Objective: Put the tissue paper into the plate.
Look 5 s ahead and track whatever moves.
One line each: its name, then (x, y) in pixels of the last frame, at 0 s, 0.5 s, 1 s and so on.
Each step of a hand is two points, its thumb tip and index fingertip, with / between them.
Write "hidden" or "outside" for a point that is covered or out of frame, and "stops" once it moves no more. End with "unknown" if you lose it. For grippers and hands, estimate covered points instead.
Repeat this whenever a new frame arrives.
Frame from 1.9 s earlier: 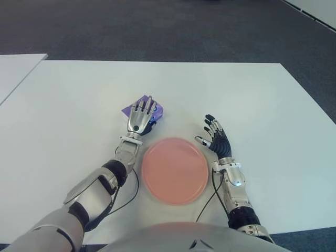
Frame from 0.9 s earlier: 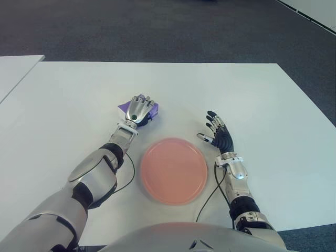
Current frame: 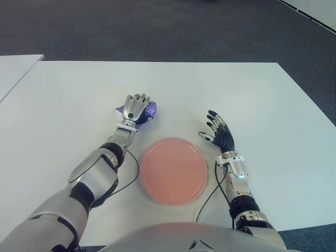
purple tissue pack: (136, 112) (138, 95) (140, 78) (141, 55) (154, 42) (168, 56) (176, 108) (178, 160) (179, 189) (180, 185) (180, 184)
left robot hand: (152, 117)/(149, 100) (154, 99)/(148, 81) (155, 82)/(146, 63) (158, 62)/(144, 38) (172, 55)/(153, 25) (184, 73)/(168, 39) (188, 121)/(182, 88) (182, 158)/(186, 129) (180, 176)/(189, 158) (182, 171)/(189, 164) (181, 168)/(188, 162)
right robot hand: (198, 133)/(209, 111) (199, 132)/(210, 110) (199, 131)/(210, 109) (200, 129)/(211, 108) (199, 128)/(212, 108) (198, 128)/(211, 108) (196, 129)/(209, 109) (194, 130)/(206, 110) stops

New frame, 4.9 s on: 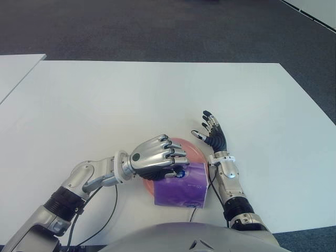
purple tissue pack: (181, 185) (179, 181) (178, 176) (179, 172) stops
left robot hand: (182, 170)/(188, 163) (179, 162)/(185, 156) (175, 154)/(181, 145) (171, 148)/(178, 136) (168, 149)/(176, 133) (165, 141)/(172, 121) (158, 101)/(147, 64) (142, 85)/(121, 51) (124, 76)/(95, 53) (126, 105)/(105, 91) (139, 131)/(123, 117)

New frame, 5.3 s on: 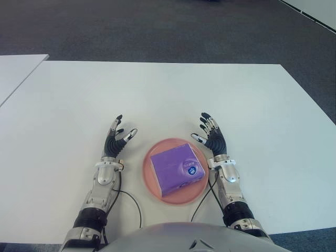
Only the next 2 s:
left robot hand: (136, 129)/(121, 115) (140, 128)/(125, 111) (142, 125)/(125, 109) (140, 124)/(124, 108) (139, 123)/(122, 108)

